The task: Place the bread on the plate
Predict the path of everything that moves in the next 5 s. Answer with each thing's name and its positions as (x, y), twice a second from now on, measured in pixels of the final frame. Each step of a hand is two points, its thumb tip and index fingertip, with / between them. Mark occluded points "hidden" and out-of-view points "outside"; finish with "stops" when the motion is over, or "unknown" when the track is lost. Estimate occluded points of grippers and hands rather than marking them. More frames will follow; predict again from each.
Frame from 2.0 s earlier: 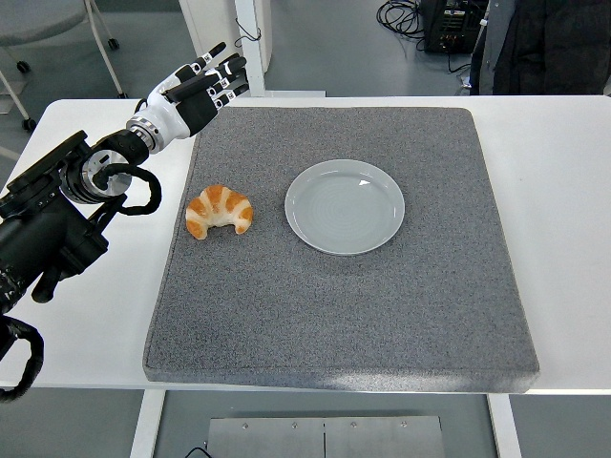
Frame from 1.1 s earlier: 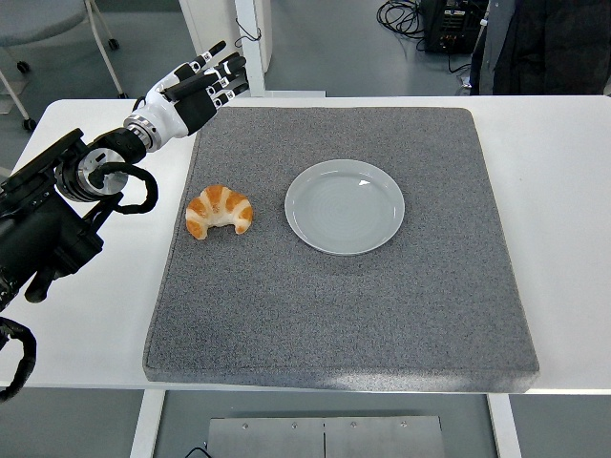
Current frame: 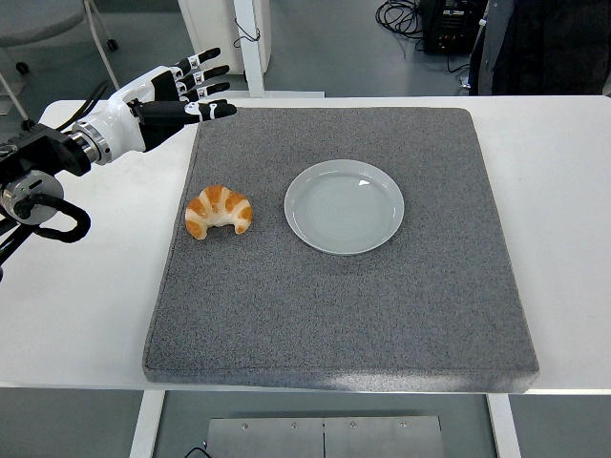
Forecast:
croissant: (220, 210) (220, 210) (220, 210) (220, 210) (220, 210) (220, 210) (220, 210) (220, 210) (220, 209) (221, 206) (227, 195)
black and white robot hand: (235, 110)/(219, 51) (222, 138)/(212, 61) (201, 165)/(198, 77) (201, 203)/(210, 116) (203, 225)/(221, 139) (214, 230)/(230, 147) (218, 231)/(231, 149) (221, 232)/(234, 151) (227, 227)/(236, 147) (235, 224)/(243, 175) (240, 210)/(253, 178)

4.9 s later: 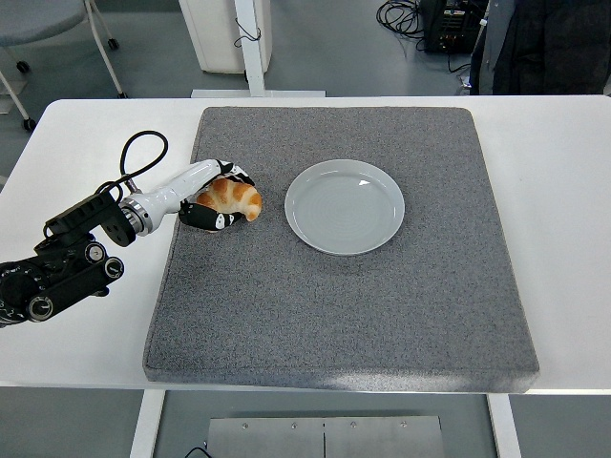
croissant: (228, 200) (220, 166) (220, 115) (247, 86) (311, 104) (349, 136) (365, 172) (361, 200) (337, 207) (332, 207) (331, 207)
black and white robot hand: (242, 216)/(254, 184) (233, 182)/(248, 150) (232, 134)/(251, 100) (259, 108)/(282, 73) (320, 126)/(349, 94) (356, 157)/(386, 128) (369, 191)/(399, 166) (364, 215)/(393, 194) (341, 221)/(367, 200) (336, 220)/(362, 200) (337, 221)/(361, 198)

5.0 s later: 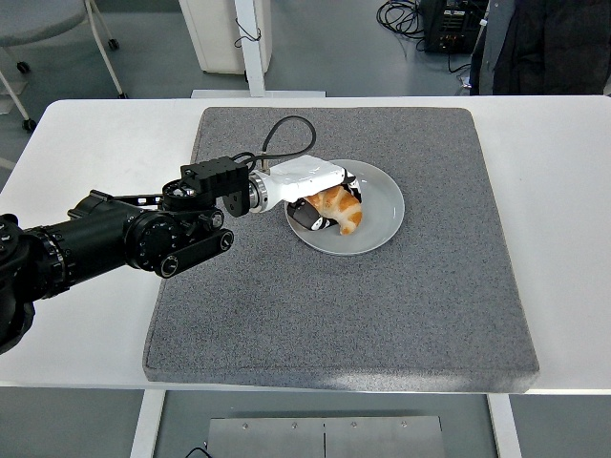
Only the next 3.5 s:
black and white robot hand: (337, 221)/(361, 200) (329, 208)/(369, 151) (315, 168)/(361, 82) (289, 85)/(310, 0) outside outside outside outside

